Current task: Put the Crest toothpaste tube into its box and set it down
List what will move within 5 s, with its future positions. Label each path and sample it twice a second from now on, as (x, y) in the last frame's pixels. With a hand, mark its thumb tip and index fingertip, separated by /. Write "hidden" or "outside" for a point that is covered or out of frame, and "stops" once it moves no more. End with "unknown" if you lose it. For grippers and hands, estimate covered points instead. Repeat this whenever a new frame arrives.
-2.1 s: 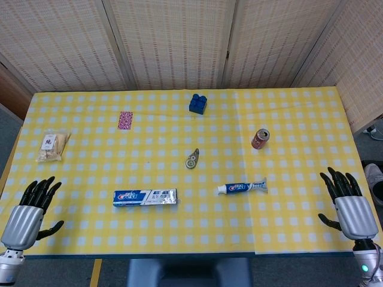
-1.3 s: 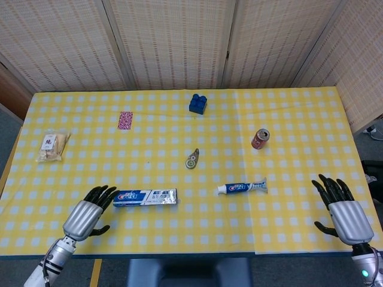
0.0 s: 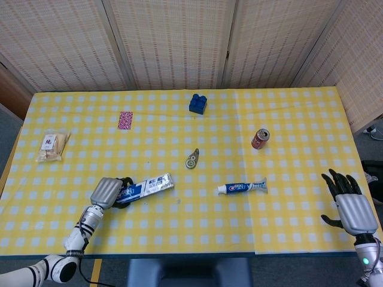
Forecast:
Crest toothpaste box: (142, 189) (141, 186) (144, 203) (133, 194) (126, 192) (122, 190) (125, 192) (129, 196) (139, 199) (145, 197) (143, 194)
Crest toothpaste tube: (243, 188) (243, 188) (243, 188) (243, 188) (243, 188) (245, 190) (246, 184) (241, 171) (213, 168) (200, 170) (197, 171)
left robot hand: (130, 203)/(133, 182) (130, 203)/(130, 182) (130, 219)/(132, 197) (120, 211)/(121, 189) (114, 209)/(114, 187) (110, 207)/(109, 185) (112, 209)/(113, 187) (116, 213)/(117, 191) (126, 216)/(126, 194) (133, 215)/(132, 193) (132, 212)/(130, 190)
right robot hand: (321, 215)/(321, 174) (319, 217)/(318, 175) (299, 199)/(288, 167) (267, 191)/(260, 170) (258, 191)/(253, 179) (259, 190)/(255, 179) (262, 184)/(259, 175) (256, 174)/(255, 165) (229, 172)/(229, 163) (213, 176)/(213, 166) (210, 177)/(210, 167)

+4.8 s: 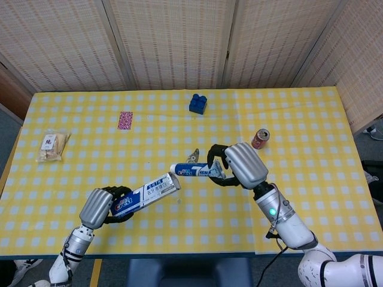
Crest toothpaste box: (145, 195) (140, 193) (147, 194) (145, 194) (147, 194) (148, 196) (149, 196) (152, 198) (152, 196) (151, 194) (153, 197)
Crest toothpaste tube: (197, 170) (197, 172) (190, 176) (190, 175) (181, 181) (172, 187) (158, 193) (160, 195) (160, 193) (159, 191) (160, 194)
left robot hand: (133, 213)/(132, 191) (129, 211)/(127, 189) (135, 212)/(133, 190) (135, 212)/(132, 190) (137, 213)/(135, 190) (139, 215)/(136, 192) stops
right robot hand: (210, 176)/(209, 167) (210, 178)/(210, 168) (202, 179)/(202, 170) (202, 177)/(204, 167) (194, 182)/(195, 173) (184, 188)/(184, 177) (193, 177)/(200, 181) (199, 187)/(201, 181) (223, 193)/(208, 166) (214, 207)/(197, 183) (203, 210)/(187, 185)

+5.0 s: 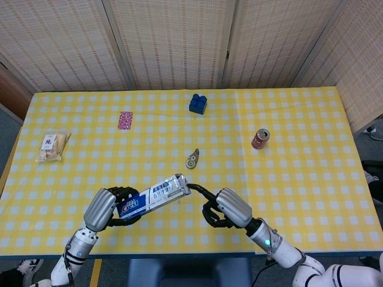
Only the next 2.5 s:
Crest toothpaste box: (153, 197) (152, 197) (149, 196) (145, 202) (149, 207) (154, 208)
left robot hand: (141, 216)/(138, 193) (142, 217)/(139, 194) (137, 215)/(135, 192) (133, 217)/(134, 196) stops
right robot hand: (203, 210)/(187, 185) (195, 212)/(181, 185) (208, 206)/(193, 179) (245, 199)/(231, 174) (286, 199)/(276, 173) (301, 199)/(293, 172)

